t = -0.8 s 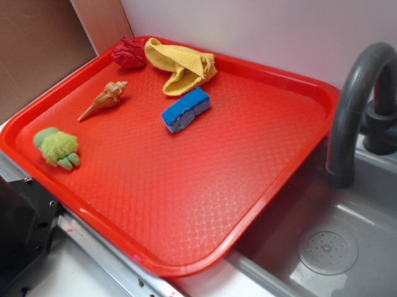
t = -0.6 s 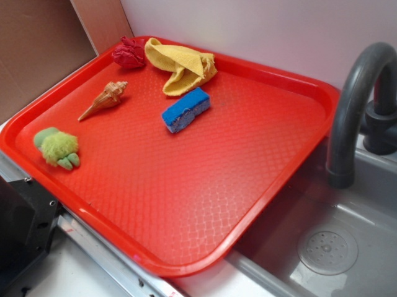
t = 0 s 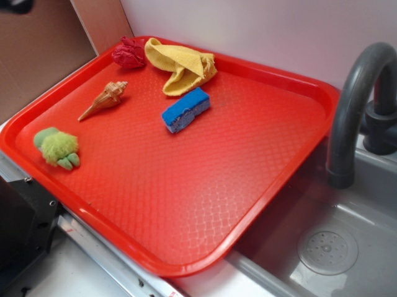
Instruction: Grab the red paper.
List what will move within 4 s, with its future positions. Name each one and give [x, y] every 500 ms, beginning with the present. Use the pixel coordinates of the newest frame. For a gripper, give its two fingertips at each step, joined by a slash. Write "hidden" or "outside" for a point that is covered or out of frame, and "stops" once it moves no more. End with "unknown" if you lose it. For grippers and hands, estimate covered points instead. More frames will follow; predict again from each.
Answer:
crumpled red paper: [129, 53] [129, 53] [129, 53] [129, 53] [129, 53] [129, 54] [120, 41] [106, 23] [90, 7]
robot's right gripper: outside/[25, 9] [46, 15]/[93, 5] [87, 29]/[127, 16] [106, 40]/[142, 28] [113, 58]/[147, 47] [118, 61]/[146, 52] [114, 63]/[139, 57] [103, 33]/[130, 28] [72, 1]/outside

